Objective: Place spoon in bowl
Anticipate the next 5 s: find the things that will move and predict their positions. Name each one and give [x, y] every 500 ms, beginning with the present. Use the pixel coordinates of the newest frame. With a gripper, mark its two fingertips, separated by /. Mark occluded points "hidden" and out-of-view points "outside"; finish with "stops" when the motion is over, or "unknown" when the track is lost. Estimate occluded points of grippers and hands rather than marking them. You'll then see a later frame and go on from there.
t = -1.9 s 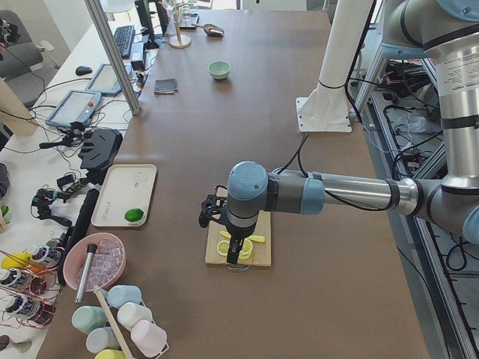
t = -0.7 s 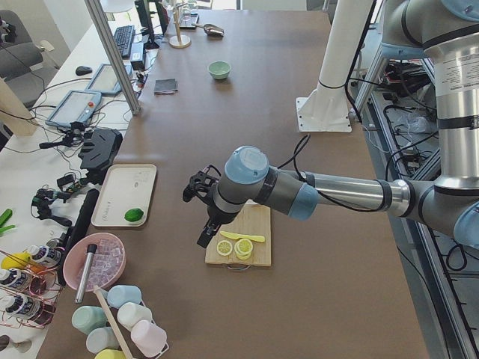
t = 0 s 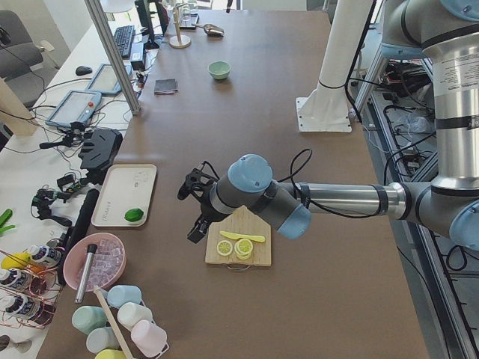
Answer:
light green bowl: [219, 70] [219, 70] [219, 70] [220, 73] [218, 78] [221, 92] [231, 105] [234, 109] stops
robot's left gripper: [191, 236]/[205, 212] [195, 228]/[209, 204] [196, 228]/[210, 204] [196, 227]/[211, 204] [196, 226]/[211, 203] [196, 225]/[211, 202] [196, 223]/[211, 201] [196, 224]/[210, 201] [207, 222]/[213, 197] [219, 218]/[218, 194] [225, 214]/[222, 193]
robot's right gripper: [229, 14]/[229, 9] [221, 48]/[224, 42] [224, 66]/[227, 61] [226, 70]/[227, 68] [221, 74]/[221, 74] [228, 90]/[228, 90] [239, 102]/[239, 101] [228, 93]/[232, 87] [213, 58]/[217, 52] [212, 23]/[213, 17] [224, 3]/outside

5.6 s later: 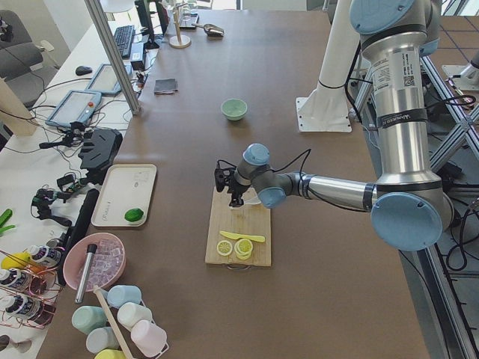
white spoon: [249, 202] [249, 202] [249, 201] [249, 194] [238, 157] [227, 120] [226, 112] [228, 112] [230, 111] [230, 111] hidden
robot's left gripper: [231, 207]/[229, 193] [236, 209]/[234, 198] [238, 209]/[237, 201] [237, 198]/[237, 194] [224, 160]/[223, 157] [216, 120]/[215, 117] [220, 108]/[219, 106] [227, 108]/[224, 98] [234, 111]/[232, 98] [223, 130]/[226, 118] [216, 172]/[222, 156]
robot's right gripper: outside outside outside outside outside outside outside outside [242, 1]/outside [245, 5]/outside [245, 8]/[243, 1]

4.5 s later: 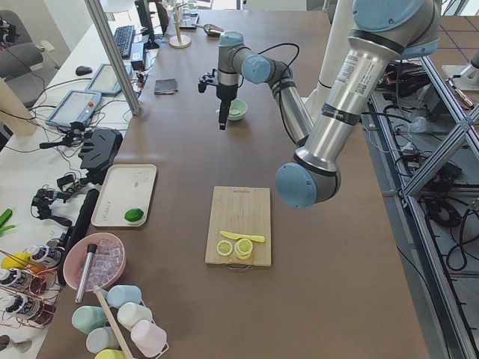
robot's left gripper: [223, 131]/[226, 119] [215, 173]/[222, 157] [205, 216]/[216, 194] [233, 239]/[238, 213] [242, 255]/[247, 228] [242, 257]/[247, 229] [242, 260]/[246, 231] stops

